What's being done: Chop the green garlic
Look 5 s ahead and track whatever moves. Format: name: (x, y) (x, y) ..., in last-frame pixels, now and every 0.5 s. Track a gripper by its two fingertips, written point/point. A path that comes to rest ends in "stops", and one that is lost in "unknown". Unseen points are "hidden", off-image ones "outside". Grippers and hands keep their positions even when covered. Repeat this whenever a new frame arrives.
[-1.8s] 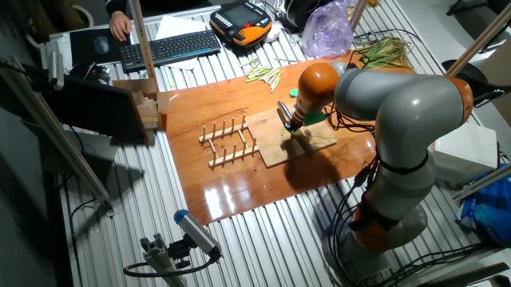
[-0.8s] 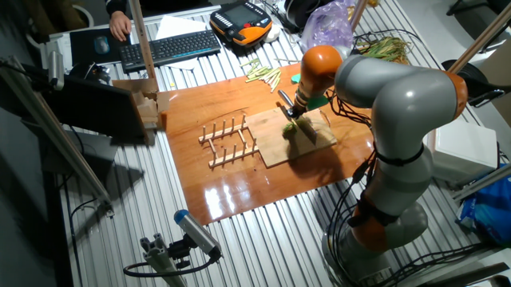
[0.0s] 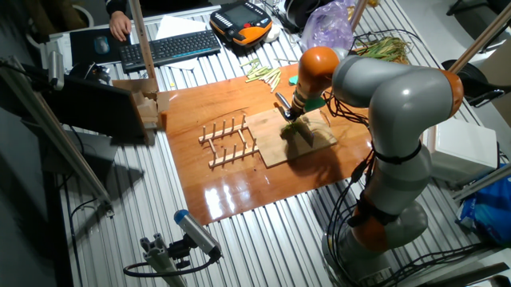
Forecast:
metal cleaver knife: (295, 122) (298, 121) (303, 120) (304, 120) (301, 120) (299, 119) (299, 116) (300, 112) stops
gripper: (292, 121)/(292, 121) (294, 120)/(295, 120) (299, 118)/(299, 118) (299, 118)/(300, 117) (294, 119)/(295, 119) (291, 117)/(291, 117) (291, 114)/(291, 114) (292, 110)/(293, 110) stops

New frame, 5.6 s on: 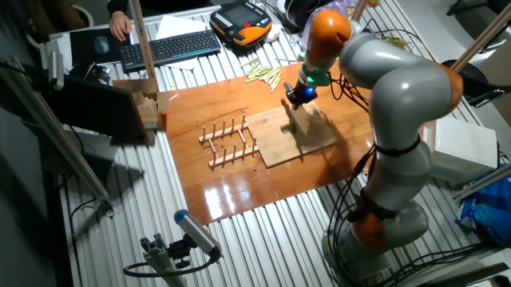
metal cleaver knife: (299, 112) (297, 113) (296, 113) (296, 114) (295, 114) (298, 117) (300, 120) (299, 121) (298, 122) (297, 124) (293, 123)

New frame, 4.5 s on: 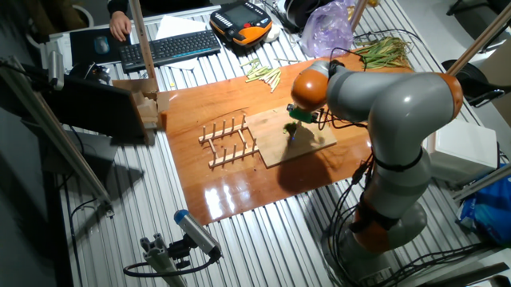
metal cleaver knife: (297, 124) (293, 123) (290, 121) (294, 117) (295, 113) (294, 110) (296, 109) (297, 109) (298, 109) (299, 109) (295, 110)
gripper: (298, 117)/(299, 117) (296, 116)/(297, 116) (294, 114)/(294, 114) (295, 111)/(295, 112) (292, 109)/(292, 109) (291, 107)/(291, 107) (291, 106)/(292, 106) (291, 106)/(292, 106) (291, 106)/(291, 106) (291, 106)/(291, 106) (286, 107)/(286, 107)

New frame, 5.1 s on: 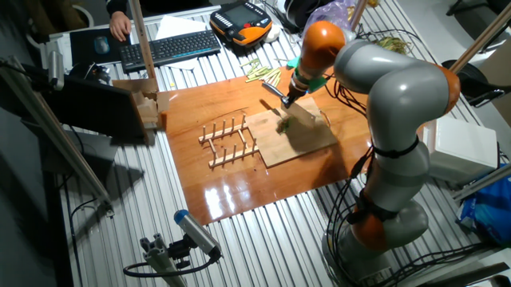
metal cleaver knife: (294, 110) (295, 112) (295, 114) (297, 117) (297, 120) (296, 120) (296, 120) (296, 119) (295, 116) (293, 118) (292, 120)
gripper: (285, 107)/(286, 107) (286, 109)/(286, 108) (287, 113)/(287, 112) (288, 116)/(288, 115) (289, 118)/(289, 117) (288, 119)/(289, 119) (289, 120)/(289, 120) (289, 118)/(289, 117) (287, 114)/(287, 114) (287, 118)/(287, 118) (285, 118)/(285, 118)

